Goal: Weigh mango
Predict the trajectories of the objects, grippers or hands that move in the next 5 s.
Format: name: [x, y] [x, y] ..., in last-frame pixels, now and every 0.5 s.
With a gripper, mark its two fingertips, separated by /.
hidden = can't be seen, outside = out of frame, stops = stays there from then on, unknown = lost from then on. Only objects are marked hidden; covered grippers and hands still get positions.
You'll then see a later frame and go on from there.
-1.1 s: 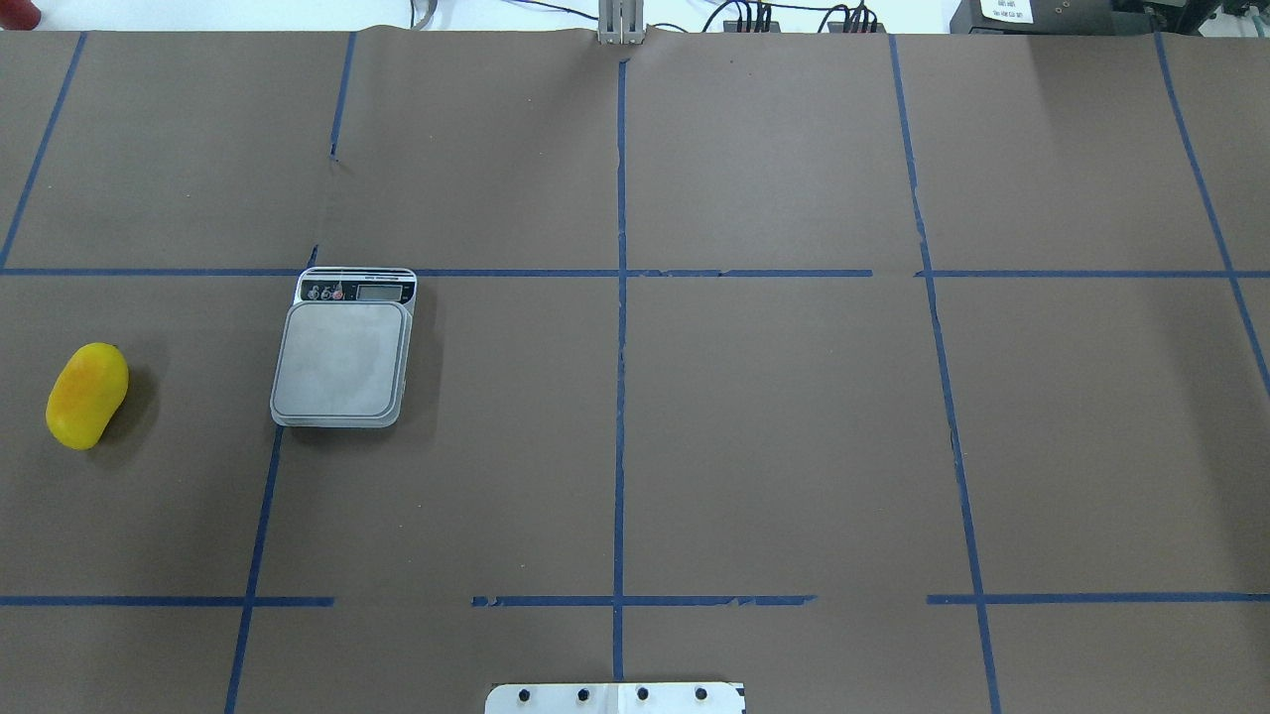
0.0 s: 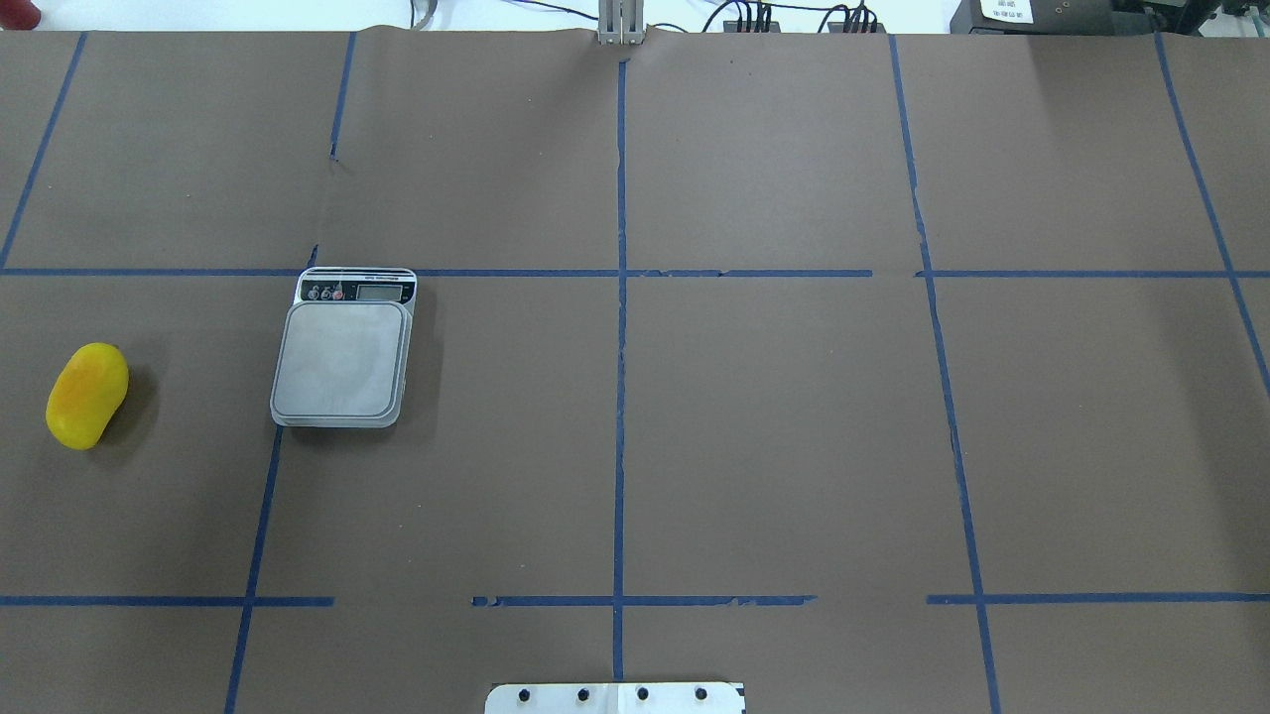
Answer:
yellow mango: [87, 395] [87, 395] [87, 395] [87, 395] [87, 394] [84, 391] [198, 347] [289, 337] [324, 347] [333, 355] [333, 353]
robot's left gripper: outside outside outside/[52, 331] [52, 346]/[119, 370] [57, 370]/[123, 393] [77, 377]/[122, 392] [181, 337]/[228, 341] [282, 326]/[328, 326] [312, 347]/[358, 348] [294, 331]/[361, 333] [121, 272]/[191, 281]

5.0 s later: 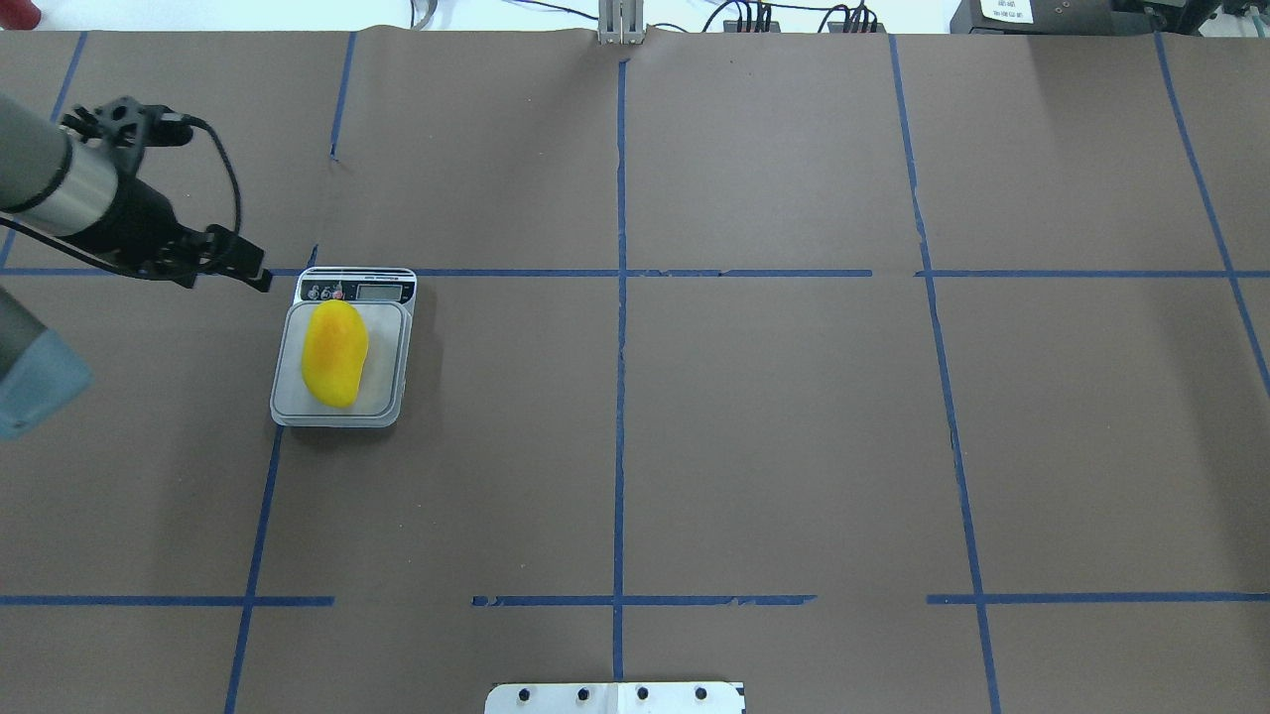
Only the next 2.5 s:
robot's left gripper: [121, 272]/[191, 281] outside outside outside outside outside

